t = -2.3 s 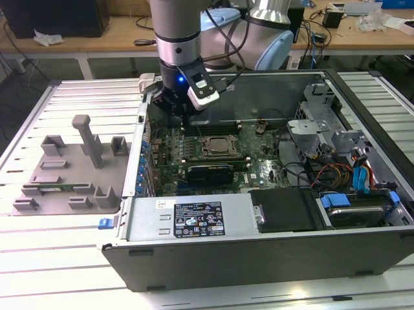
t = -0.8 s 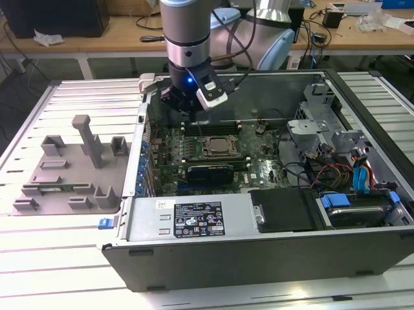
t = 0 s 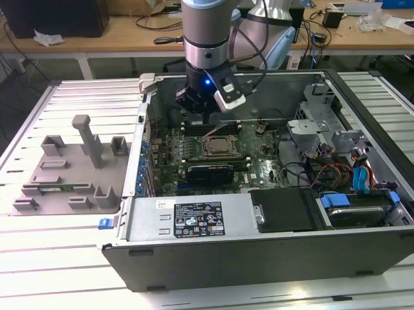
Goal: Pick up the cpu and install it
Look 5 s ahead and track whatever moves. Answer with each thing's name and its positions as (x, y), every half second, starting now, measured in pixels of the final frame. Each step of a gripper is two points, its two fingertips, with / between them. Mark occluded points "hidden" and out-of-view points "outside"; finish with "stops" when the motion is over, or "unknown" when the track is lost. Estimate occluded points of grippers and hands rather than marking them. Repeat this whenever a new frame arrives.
gripper: (207, 123)/(206, 123) (208, 123)/(208, 123) (213, 124)/(212, 124) (216, 124)/(216, 124) (216, 125)/(216, 125) (216, 127)/(216, 127) (216, 128)/(216, 128) stops

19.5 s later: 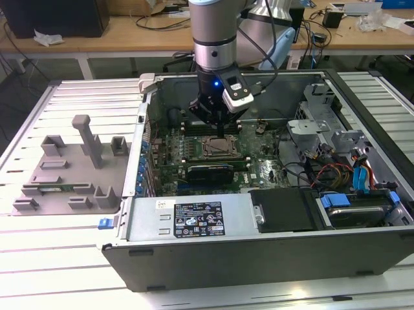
gripper: (221, 137)/(221, 137) (222, 139)/(222, 139) (222, 141)/(222, 141) (223, 146)/(223, 146) (221, 148)/(221, 148) (219, 150)/(218, 150) stops

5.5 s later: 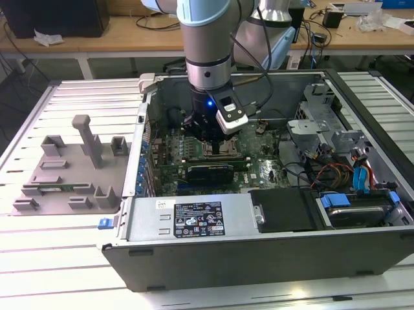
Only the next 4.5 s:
gripper: (217, 154)/(216, 154) (215, 155)/(215, 155) (213, 156)/(213, 156) (210, 159)/(209, 159) (208, 160)/(207, 160) stops

